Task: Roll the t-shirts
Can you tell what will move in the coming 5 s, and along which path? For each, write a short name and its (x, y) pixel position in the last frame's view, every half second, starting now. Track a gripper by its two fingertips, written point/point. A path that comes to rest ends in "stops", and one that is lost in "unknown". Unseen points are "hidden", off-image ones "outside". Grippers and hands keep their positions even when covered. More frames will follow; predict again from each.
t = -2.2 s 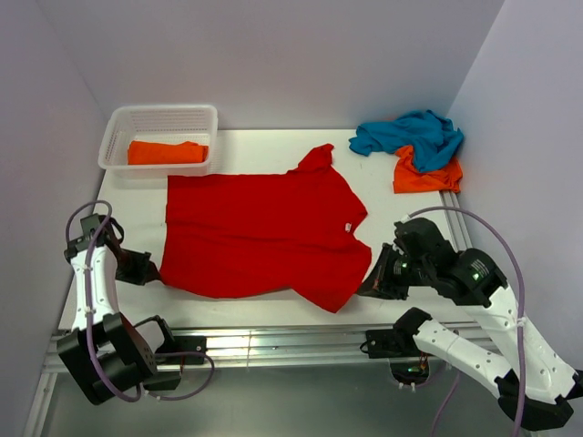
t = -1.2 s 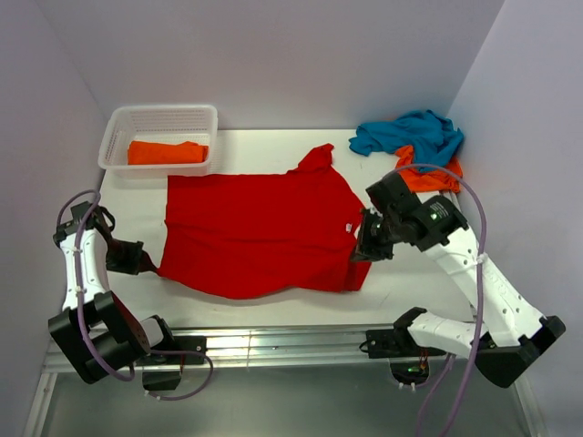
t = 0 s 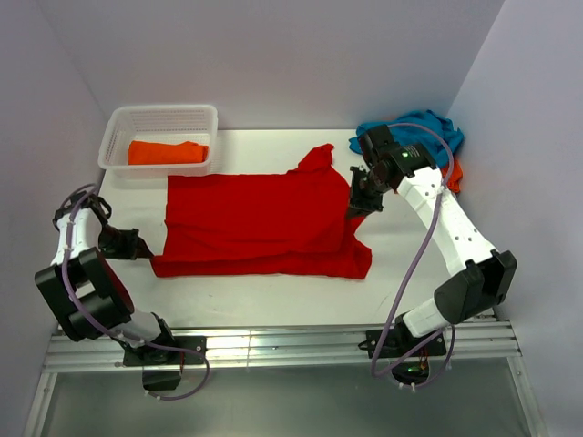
robot's left gripper: (151, 256)/(151, 256) (151, 253)/(151, 253) (155, 248)/(155, 248) (159, 245)/(159, 245) (160, 239)/(160, 239) (162, 238)/(162, 238) (164, 233)/(164, 233) (164, 234)/(168, 217) (154, 230)/(160, 209) (160, 257)/(169, 237) (160, 266)/(170, 247)
robot's right gripper: (347, 217)/(347, 217) (344, 215)/(344, 215) (349, 207)/(349, 207) (353, 206)/(353, 206) (347, 205)/(347, 205) (340, 198)/(340, 198) (335, 192)/(335, 192) (333, 188)/(333, 188) (316, 184)/(335, 194) (349, 243)/(367, 254) (351, 268)/(364, 281)

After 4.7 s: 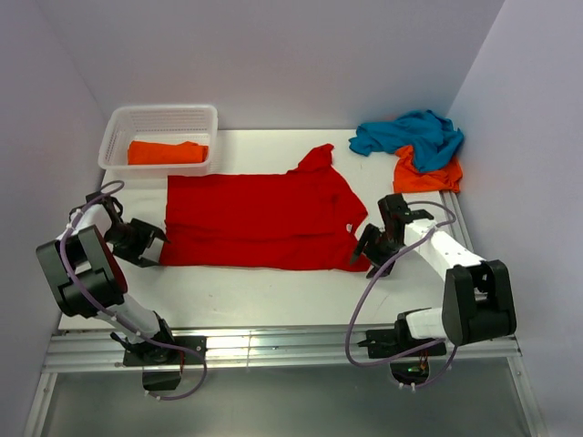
red t-shirt: (269, 218) (269, 218) (269, 218) (272, 221) (276, 232) stops
robot's left gripper: (160, 263)/(170, 244) (161, 268)/(171, 250) (161, 267)/(169, 254) (168, 263)/(168, 263) (169, 281)/(169, 281) (162, 296)/(173, 278) (171, 253)/(185, 237) (238, 230)/(255, 220) (256, 239)/(274, 231) (292, 239)/(311, 235) (308, 251)/(325, 248)
robot's right gripper: (349, 263)/(366, 275) (353, 263)/(363, 273) (360, 265)/(360, 265) (363, 273)/(363, 273) (374, 287)/(374, 287) (371, 259)/(383, 269) (354, 238)/(364, 248) (343, 246)/(352, 255) stops

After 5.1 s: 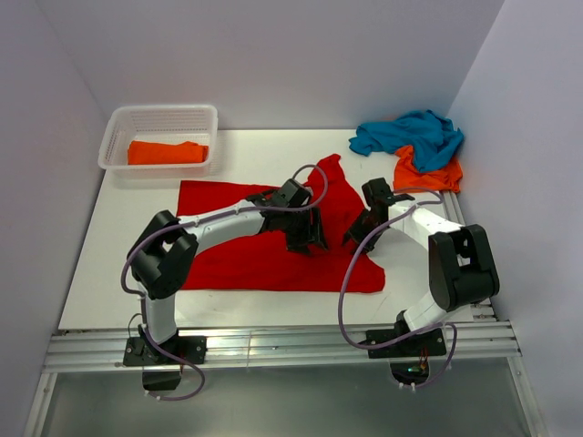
robot's left gripper: (311, 253)/(328, 249) (322, 259)/(337, 255) (323, 262)/(338, 259) (314, 257)/(330, 254) (306, 255)/(322, 252) (305, 254)/(320, 252) (291, 241)/(311, 238) (247, 209)/(273, 195) (182, 184)/(199, 162) (174, 190)/(191, 169) (166, 193)/(183, 172)
robot's right gripper: (342, 246)/(350, 252) (341, 253)/(344, 256) (341, 250)/(341, 250) (329, 223)/(329, 223) (310, 209)/(310, 209) (301, 203)/(306, 207) (308, 181)/(316, 187) (319, 179)/(333, 191) (344, 169)/(354, 181) (337, 166)/(344, 175) (329, 170)/(337, 178)

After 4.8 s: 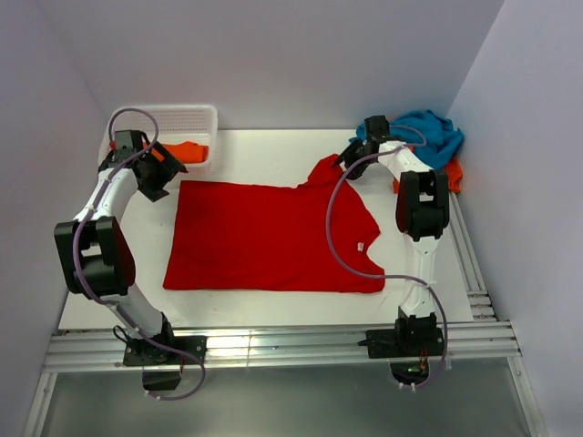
robot's left gripper: (168, 192)/(186, 171) (163, 193)/(179, 172) (158, 193)/(174, 172) (160, 199)/(173, 181) (165, 199)/(175, 188) (174, 186)/(185, 178) (176, 186)/(186, 181) (181, 188)/(187, 186) (185, 192)/(188, 190) (184, 192)/(184, 192) (179, 187)/(179, 187)
robot's right gripper: (331, 168)/(338, 176) (329, 174)/(336, 182) (331, 181)/(333, 183) (328, 174)/(328, 174) (325, 170)/(325, 170) (324, 169)/(324, 169) (324, 163)/(324, 163) (324, 163)/(324, 163) (324, 161)/(324, 161) (324, 157)/(324, 157) (330, 159)/(330, 159)

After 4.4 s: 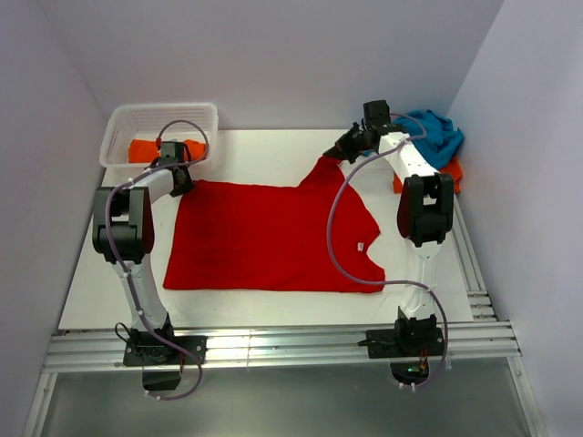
robot's right gripper: (324, 156)/(324, 156) (329, 159)/(329, 159) (326, 166)/(326, 166) (337, 165)/(337, 165) (340, 160)/(340, 160) (332, 167)/(332, 167) (303, 189)/(303, 189) (307, 179)/(321, 185) (318, 178)/(332, 185) (319, 189)/(331, 194) (324, 188)/(334, 193)

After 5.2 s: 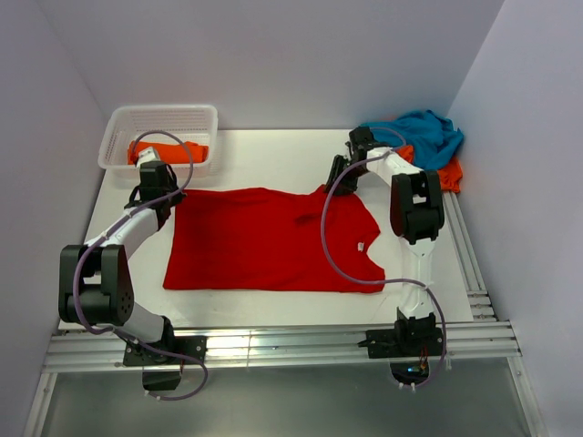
robot's right gripper: (323, 193)/(331, 196) (322, 194)/(328, 197) (325, 191)/(325, 191) (324, 185)/(326, 187) (321, 188)/(326, 191) (324, 189)/(324, 189) (330, 184)/(330, 184) (331, 188)/(331, 188) (337, 196)/(337, 196) (338, 205)/(338, 205) (338, 213)/(338, 213)

